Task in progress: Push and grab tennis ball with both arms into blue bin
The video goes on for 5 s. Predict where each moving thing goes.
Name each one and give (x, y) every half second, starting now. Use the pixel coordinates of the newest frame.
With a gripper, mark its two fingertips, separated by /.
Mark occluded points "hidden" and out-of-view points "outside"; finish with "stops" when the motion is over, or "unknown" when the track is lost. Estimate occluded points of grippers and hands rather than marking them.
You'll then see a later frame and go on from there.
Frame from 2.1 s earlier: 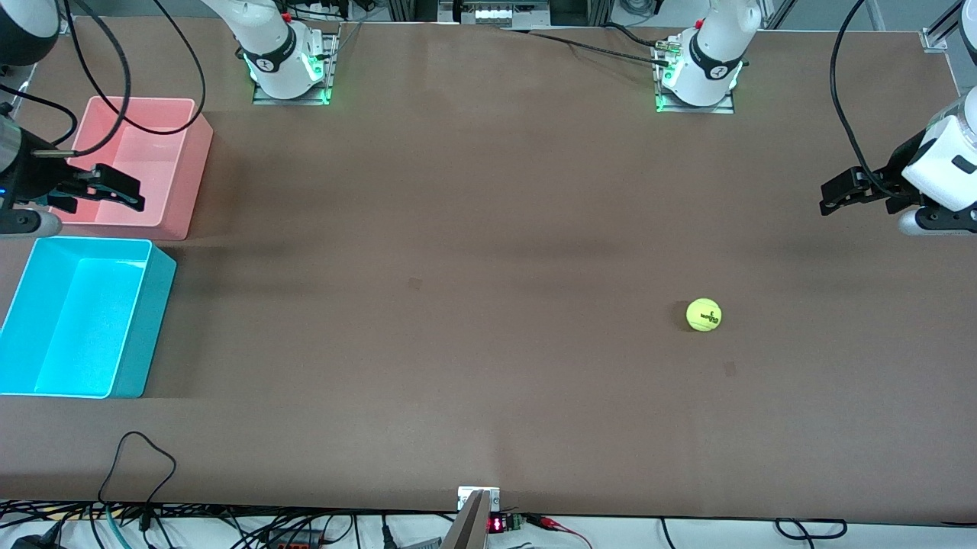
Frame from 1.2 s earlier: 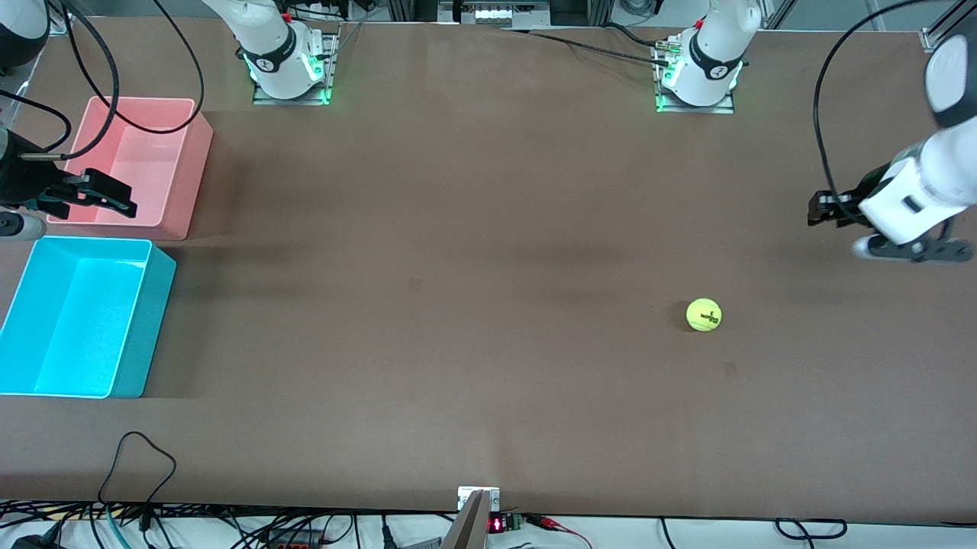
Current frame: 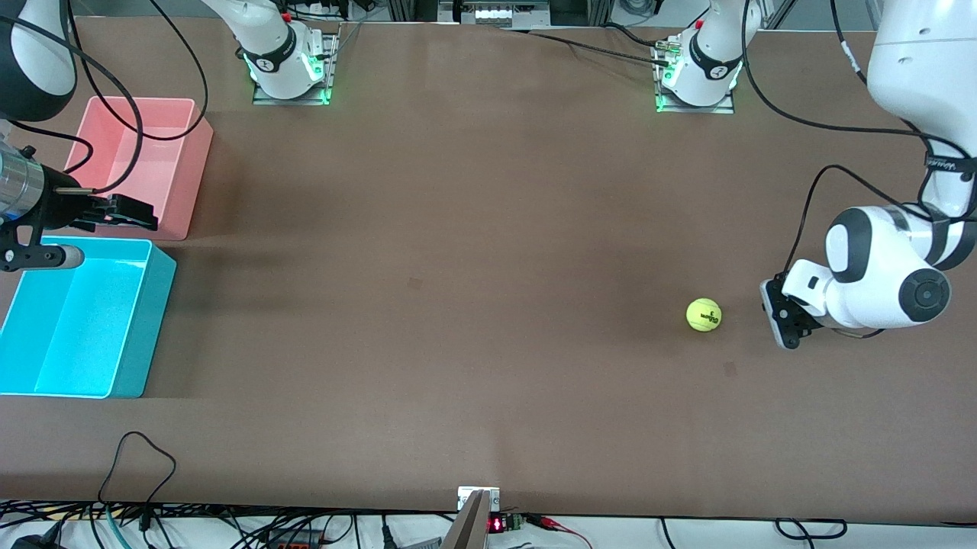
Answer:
yellow tennis ball: (704, 314) (704, 314) (704, 314) (704, 314) (612, 286) (500, 252) (416, 235) (350, 228) (288, 223) (256, 230) (236, 238)
robot's left gripper: (766, 306)/(766, 307) (766, 324)/(766, 324) (770, 324)/(770, 324) (748, 324)/(748, 324) (651, 314)/(651, 314) (756, 328)/(756, 329) (778, 326)/(778, 326) (780, 317)/(780, 317) stops
robot's right gripper: (97, 226)/(154, 225) (111, 237)/(166, 236) (117, 240)/(170, 239) (118, 240)/(171, 238) (124, 238)/(176, 237) (177, 249)/(225, 244) (231, 217)/(273, 211) (250, 182)/(288, 177) (262, 196)/(299, 191) (256, 208)/(293, 204) (253, 211)/(290, 206)

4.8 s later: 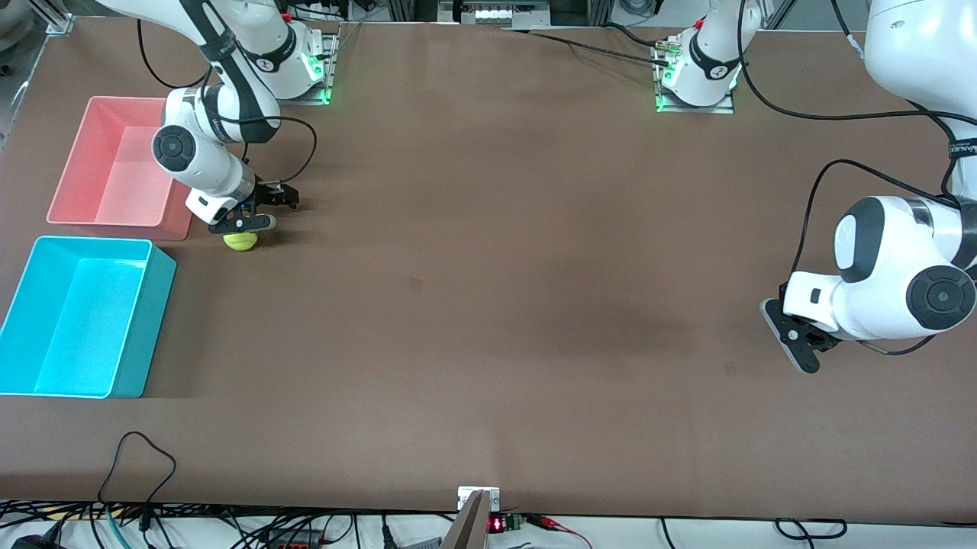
yellow tennis ball: (240, 235) (232, 241) (233, 241) (234, 241) (234, 241) (234, 241) (234, 241) (233, 242) (232, 242) (231, 243) (217, 250)
robot's left gripper: (782, 318)/(782, 318) (783, 319)/(783, 319) (792, 317)/(796, 320) (779, 290)/(820, 305) (799, 265)/(859, 277) (836, 278)/(900, 282) (838, 260)/(899, 258) (825, 225)/(885, 224) (817, 216)/(876, 215) stops
robot's right gripper: (254, 210)/(291, 205) (248, 217)/(286, 211) (230, 246)/(269, 233) (218, 259)/(251, 232) (217, 256)/(244, 227) (221, 255)/(247, 226) (220, 254)/(246, 226) (216, 253)/(243, 225) (215, 255)/(242, 227) (222, 254)/(242, 234) (211, 261)/(234, 245)

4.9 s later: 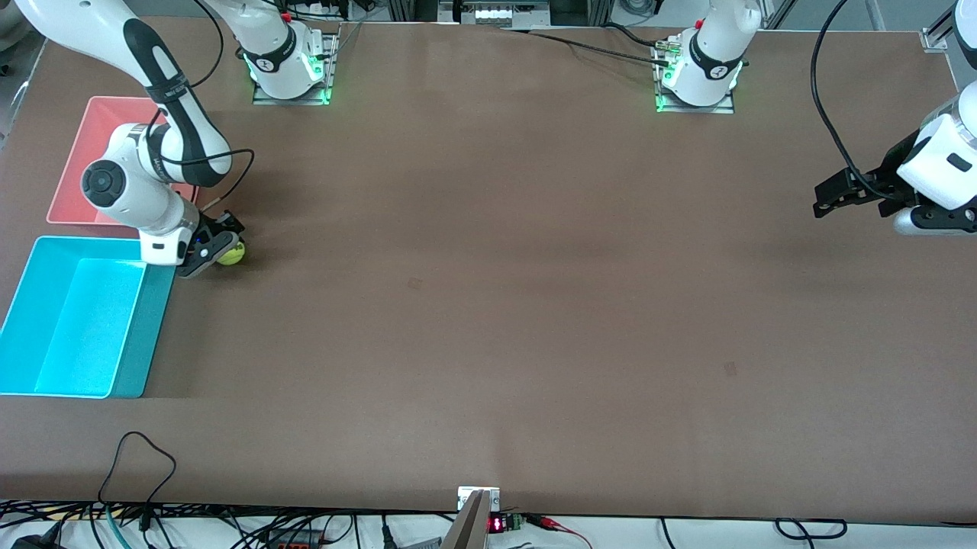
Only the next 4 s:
yellow tennis ball: (227, 249) (151, 262) (106, 267) (107, 265) (117, 264) stops
robot's right gripper: (215, 259)/(238, 242) (151, 273)/(180, 260) (85, 271)/(117, 266) (100, 267)/(128, 264) (109, 264)/(137, 262) (84, 278)/(126, 274) (47, 297)/(100, 287) (76, 252)/(131, 243) (122, 228)/(180, 221)

